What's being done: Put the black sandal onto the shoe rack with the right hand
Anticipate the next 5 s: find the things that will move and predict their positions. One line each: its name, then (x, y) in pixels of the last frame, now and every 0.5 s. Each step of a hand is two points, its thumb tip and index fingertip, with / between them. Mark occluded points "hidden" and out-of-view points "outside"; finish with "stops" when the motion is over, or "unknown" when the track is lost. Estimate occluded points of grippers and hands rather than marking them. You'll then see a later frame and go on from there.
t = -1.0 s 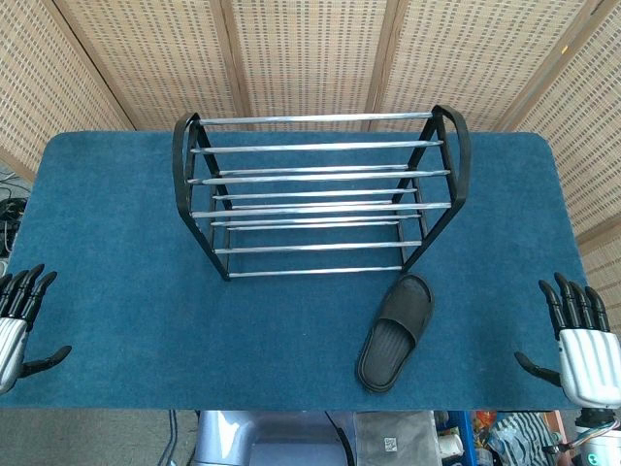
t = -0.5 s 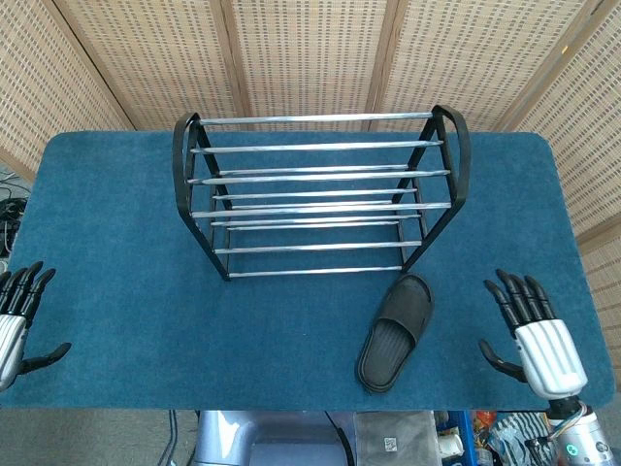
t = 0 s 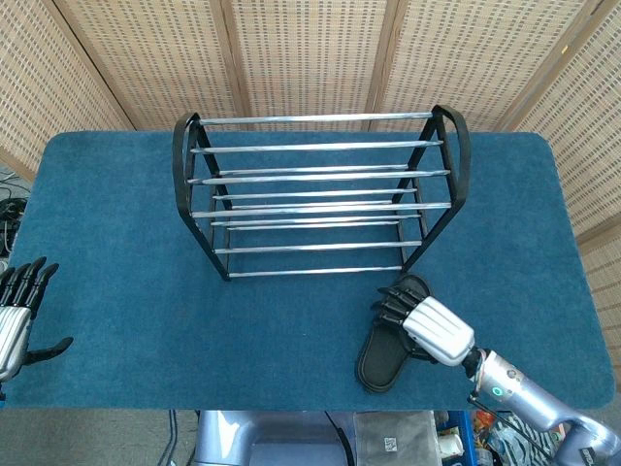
black sandal: (396, 333) (396, 333) (407, 334) (417, 334) (421, 333) (421, 333) (421, 333) (421, 333) (421, 331) (419, 333) (389, 337)
right robot hand: (408, 353)/(373, 319) (384, 335)/(357, 312) (412, 327)/(393, 301) (444, 322)/(425, 288) (439, 341)/(408, 288) (415, 362)/(379, 306) (410, 360)/(379, 308) (412, 360)/(382, 310) (412, 359)/(382, 310) (411, 361)/(381, 315) (382, 366)/(348, 332)

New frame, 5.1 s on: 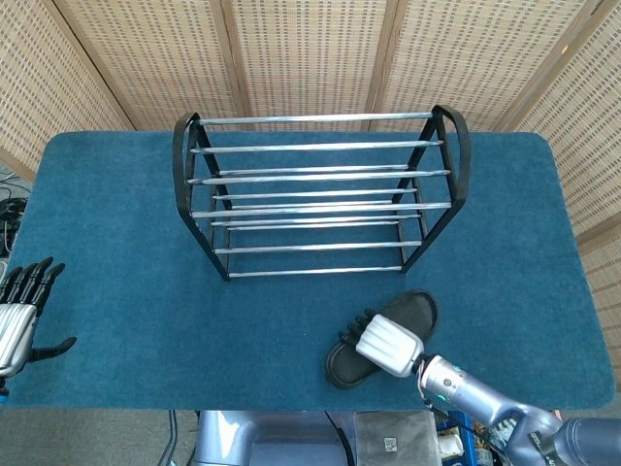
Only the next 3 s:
black sandal: (382, 338) (359, 314) (342, 281) (335, 261) (338, 244) (324, 249) (320, 249)
right robot hand: (376, 367)/(340, 336) (355, 348)/(318, 330) (343, 313)/(304, 303) (336, 296)/(298, 286) (337, 285)/(297, 269) (332, 297)/(297, 279) (347, 309)/(322, 290)

